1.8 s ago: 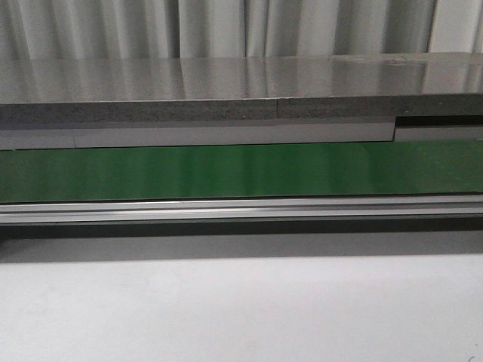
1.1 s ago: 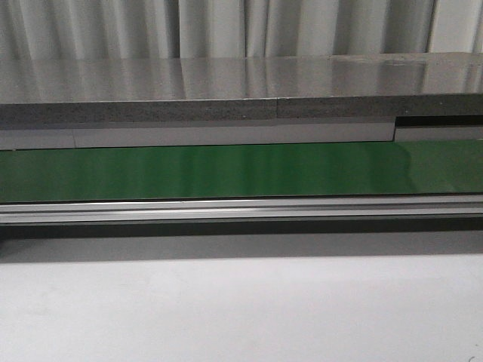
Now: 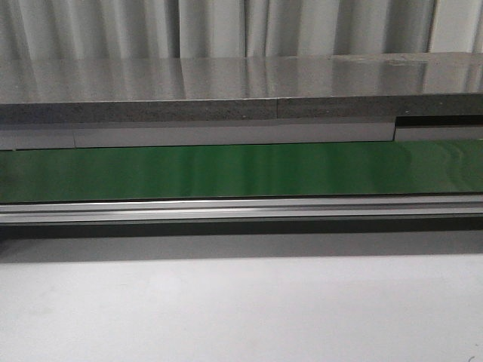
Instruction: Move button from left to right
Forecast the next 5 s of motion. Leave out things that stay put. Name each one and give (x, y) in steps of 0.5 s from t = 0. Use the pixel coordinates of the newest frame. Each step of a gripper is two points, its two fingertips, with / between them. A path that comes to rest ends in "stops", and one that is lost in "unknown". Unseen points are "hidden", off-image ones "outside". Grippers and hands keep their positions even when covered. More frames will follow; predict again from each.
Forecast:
black push button with yellow cap: hidden hidden hidden hidden hidden hidden hidden (55, 165) (87, 164) (119, 163) (151, 163)
robot's left gripper: outside outside outside outside outside/(1, 149) outside outside outside outside stops

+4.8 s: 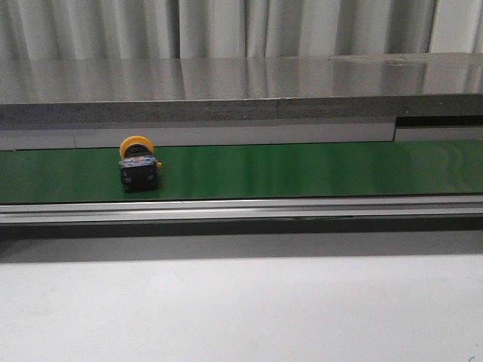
black push button with yellow cap: (139, 163) (170, 162) (201, 162) (234, 161) (266, 160) (297, 160) (328, 159) (347, 156) (383, 133) hidden hidden
robot's right gripper: outside outside outside outside outside (415, 63)/(471, 64) (337, 122)/(382, 118) (335, 176)/(373, 171) (368, 150)/(396, 146) outside outside

